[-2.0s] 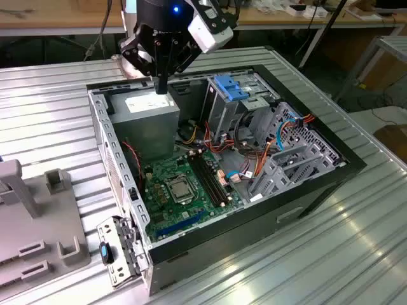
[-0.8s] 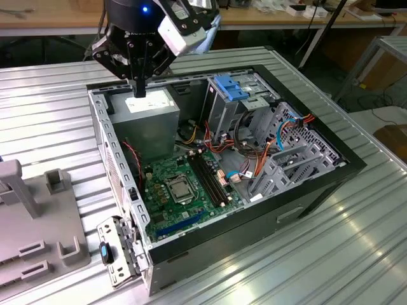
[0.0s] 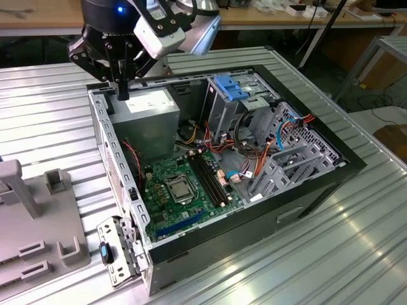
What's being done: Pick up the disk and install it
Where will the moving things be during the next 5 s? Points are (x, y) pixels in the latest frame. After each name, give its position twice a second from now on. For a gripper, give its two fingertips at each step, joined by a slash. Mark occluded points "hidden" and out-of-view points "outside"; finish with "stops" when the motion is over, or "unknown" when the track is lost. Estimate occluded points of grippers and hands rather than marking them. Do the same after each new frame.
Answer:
gripper: (124, 98)/(124, 98) (116, 99)/(116, 99) (109, 101)/(109, 101) (103, 102)/(102, 102) (94, 103)/(94, 103) (85, 104)/(85, 105) (77, 106)/(76, 106) (68, 107)/(67, 107) (60, 109)/(60, 109) (48, 111)/(47, 111) (30, 114)/(29, 114)

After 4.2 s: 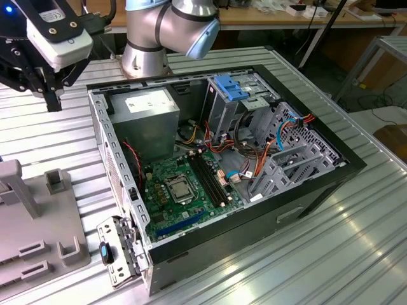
gripper: (55, 109)/(55, 110) (44, 111)/(43, 111) (24, 114)/(24, 114) (10, 116)/(9, 116) (7, 117)/(6, 117) (4, 117)/(4, 117) outside outside outside outside outside

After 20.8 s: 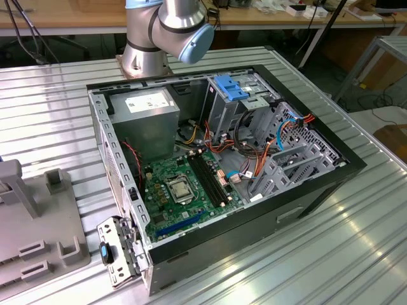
hard disk in blue caddy: (1, 178) (1, 178) (1, 178) (1, 177) (1, 176) (0, 172) (0, 165) hidden hidden hidden hidden

